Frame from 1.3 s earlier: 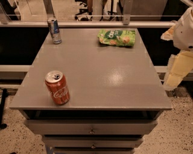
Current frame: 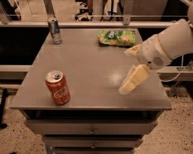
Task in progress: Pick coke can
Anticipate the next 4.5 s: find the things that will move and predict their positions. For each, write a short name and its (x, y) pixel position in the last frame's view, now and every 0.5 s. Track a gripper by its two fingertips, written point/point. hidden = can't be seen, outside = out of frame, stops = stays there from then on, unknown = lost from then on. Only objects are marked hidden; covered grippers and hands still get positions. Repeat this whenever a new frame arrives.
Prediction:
red Coca-Cola can: (58, 88) (58, 88) (58, 88) (58, 88) (58, 88) (58, 88) (58, 88) (56, 84) (58, 82) (67, 69)
robot gripper: (121, 92)/(125, 52) (104, 93)/(109, 54) (98, 94)/(103, 54) (93, 97)/(98, 57) (79, 100)/(85, 61) (66, 103)/(73, 64) (58, 108)/(65, 66) (51, 98)/(59, 74) (51, 93)/(58, 75) (62, 81)/(69, 63)

